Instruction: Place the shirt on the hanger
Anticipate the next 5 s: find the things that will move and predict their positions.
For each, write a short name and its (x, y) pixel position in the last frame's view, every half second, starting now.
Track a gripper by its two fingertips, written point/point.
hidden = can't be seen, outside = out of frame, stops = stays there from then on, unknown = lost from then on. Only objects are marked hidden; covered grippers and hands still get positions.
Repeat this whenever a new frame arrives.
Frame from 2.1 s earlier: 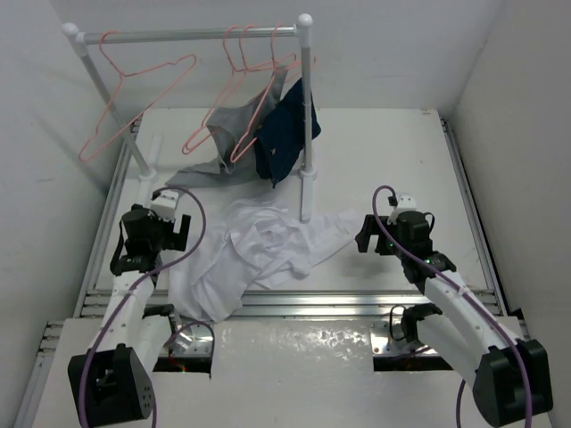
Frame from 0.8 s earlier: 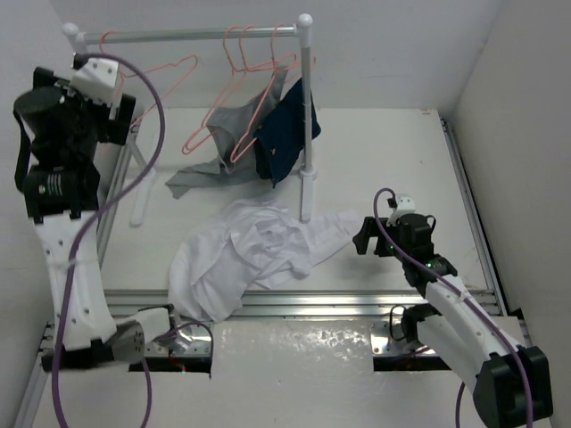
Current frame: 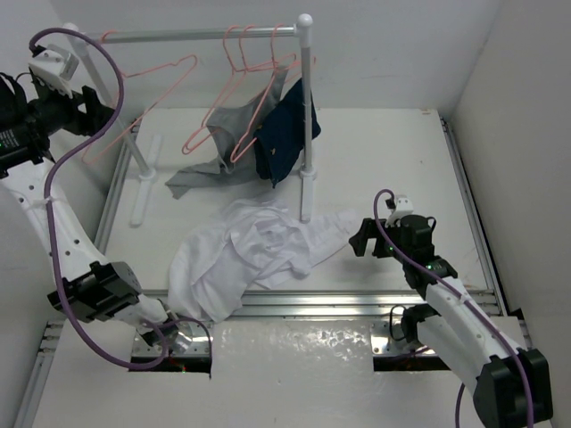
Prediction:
pink wire hanger: (136, 96) (140, 95) (142, 92) (136, 89) (130, 82) (135, 88) (140, 94) (135, 91) (97, 83) (139, 78) (234, 91)
robot's left gripper: (89, 99)/(114, 110) (106, 102)/(127, 111) (112, 109)/(129, 116) (124, 113)/(124, 113) (110, 91)/(110, 91) (99, 143)/(99, 143) (102, 120)/(102, 120) (116, 125)/(116, 125) (58, 111)/(58, 111) (97, 62)/(97, 62) (184, 93)/(184, 93)
robot's right gripper: (350, 238)/(377, 236) (350, 239)/(376, 236) (349, 239)/(375, 236) (349, 239)/(375, 237) (349, 239)/(375, 237) (347, 241)/(372, 238) (341, 240)/(364, 232) (354, 210)/(381, 194) (352, 213)/(378, 199) (361, 208)/(391, 199) (361, 194)/(392, 179)

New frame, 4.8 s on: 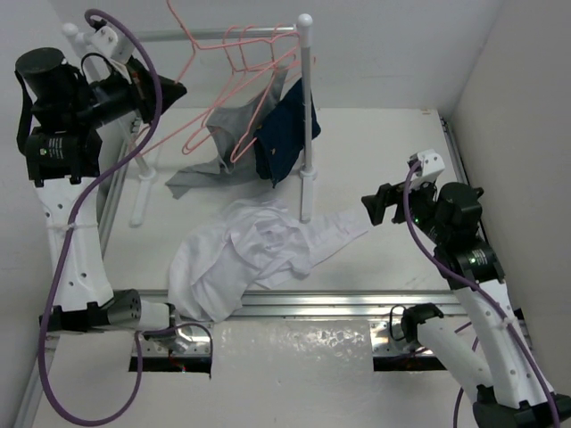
pink wire hanger: (211, 78) (283, 117) (284, 179) (290, 209) (295, 219) (309, 226) (326, 229) (342, 233) stops
white shirt: (250, 252) (250, 252) (250, 252) (250, 252) (250, 252) (250, 252) (249, 252) (249, 252) (249, 244) (245, 231) (239, 237)
robot's left gripper: (182, 87)/(182, 87) (250, 129)/(250, 129) (262, 192)/(262, 192) (267, 208)/(267, 208) (275, 214)/(275, 214) (266, 192)/(274, 225) (218, 208)/(232, 233) (210, 257)/(213, 263) (207, 182)/(207, 182) (199, 159)/(199, 159) (178, 228)/(178, 229)
robot's right gripper: (364, 196)/(395, 185) (356, 198)/(384, 178) (350, 211)/(370, 180) (310, 210)/(317, 184) (298, 213)/(298, 213) (317, 237)/(317, 237) (339, 229)/(339, 229) (344, 225)/(344, 225) (341, 228)/(341, 228) stops

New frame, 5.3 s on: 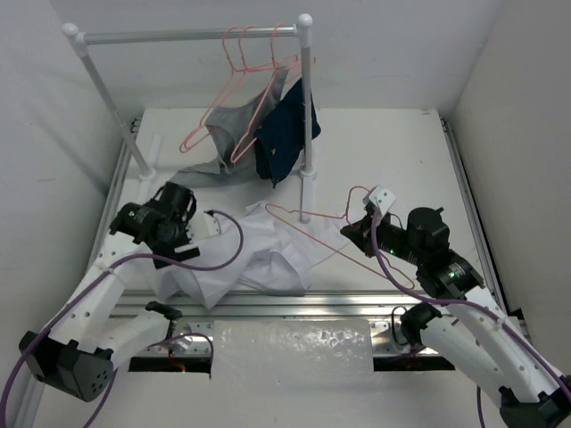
pink wire hanger: (343, 236) (346, 235) (347, 234) (347, 234) (342, 236) (334, 242) (320, 236) (301, 230) (287, 236) (284, 244) (285, 245)
white shirt: (239, 253) (234, 251) (234, 251) (234, 251) (234, 250) (236, 247) (233, 242) (234, 244) (235, 250) (235, 254) (235, 255)
robot's left gripper: (152, 227)/(161, 257) (222, 186)/(239, 209) (245, 202)/(258, 220) (249, 212)/(253, 218) (248, 204)/(248, 204) (247, 199)/(247, 199) (254, 201)/(254, 201) (258, 217)/(258, 217) (240, 234)/(237, 258) (232, 210)/(238, 245) (242, 232)/(243, 237)
robot's right gripper: (341, 229)/(341, 229) (344, 227)/(344, 227) (347, 226)/(347, 226) (346, 227)/(346, 227) (340, 231)/(340, 231) (335, 235)/(335, 235) (319, 234)/(319, 234) (285, 228)/(285, 228) (272, 230)/(272, 230) (271, 244)/(271, 244) (273, 242)/(273, 242)

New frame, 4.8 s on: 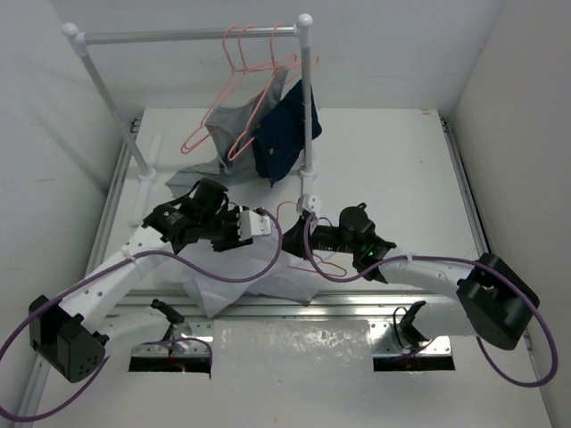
pink wire hanger: (285, 245) (286, 245) (286, 245) (286, 245) (277, 236) (276, 234) (274, 242) (277, 244) (275, 244) (262, 230) (261, 226)
robot's left gripper: (240, 234)/(241, 244) (245, 212)/(251, 237) (260, 215)/(263, 231) (265, 218)/(266, 221) (266, 223)/(266, 223) (251, 272)/(251, 273) (238, 234)/(236, 274) (242, 217)/(244, 254) (252, 242)/(252, 243) (245, 229)/(245, 229) (241, 226)/(241, 226)
robot's right gripper: (272, 244)/(272, 244) (274, 243)/(274, 243) (275, 244)/(275, 244) (275, 244)/(275, 244) (274, 235)/(274, 235) (271, 226)/(271, 226) (267, 237)/(267, 237) (268, 239)/(268, 239) (268, 245)/(268, 245) (282, 238)/(297, 210) (330, 233)/(337, 233)

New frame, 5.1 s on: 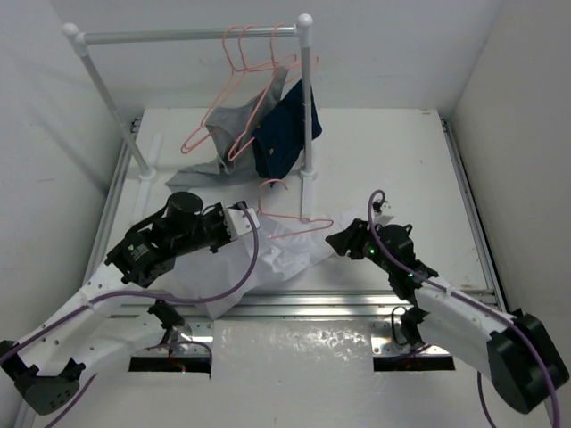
pink wire hanger: (261, 226) (260, 221) (258, 217) (254, 224) (251, 227) (250, 213) (247, 196) (239, 188) (232, 204) (235, 212) (244, 216)
white shirt: (233, 255) (231, 254) (230, 253) (235, 253) (241, 252) (251, 246) (255, 236) (250, 228) (238, 238) (236, 243) (240, 246)
robot's left gripper: (241, 225)/(241, 225) (240, 222)/(240, 222) (236, 217)/(236, 217) (231, 224)/(231, 224) (226, 231)/(226, 231) (231, 216)/(231, 216) (230, 199)/(230, 199) (206, 186)/(206, 186) (198, 206)/(198, 206) (219, 215)/(219, 215) (222, 219)/(222, 219)
robot's right gripper: (327, 237)/(337, 237) (299, 241)/(312, 244) (291, 242)/(291, 242) (318, 223)/(318, 223) (323, 224)/(323, 224) (281, 236)/(281, 236) (270, 255)/(270, 255) (278, 270)/(286, 245) (285, 234)/(293, 216) (233, 216)/(234, 204) (242, 214)/(242, 214)

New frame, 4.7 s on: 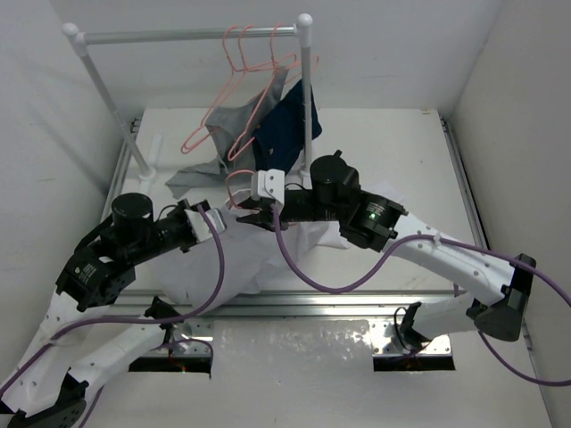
pink wire hanger: (239, 214) (247, 218) (248, 219) (258, 217) (275, 220) (275, 226) (267, 228) (270, 226) (269, 223) (249, 220) (213, 226)
white shirt: (237, 244) (241, 248) (242, 248) (247, 248) (258, 250) (261, 255) (259, 257) (260, 257) (261, 255) (254, 254) (241, 254)
robot's left gripper: (221, 217)/(221, 217) (224, 219)/(224, 219) (225, 221)/(225, 221) (224, 219)/(224, 219) (217, 215)/(218, 217) (212, 196)/(226, 236) (251, 202)/(258, 238) (241, 222)/(242, 227) (240, 229)/(240, 230) (215, 229)/(216, 230) (183, 246)/(183, 246)
robot's right gripper: (237, 218)/(237, 208) (248, 220)/(248, 215) (255, 222)/(255, 217) (252, 222)/(252, 222) (282, 221)/(282, 221) (286, 223)/(286, 223) (272, 227)/(272, 227) (275, 223)/(275, 223) (279, 228)/(279, 228) (263, 243)/(267, 210) (272, 241)/(281, 209)

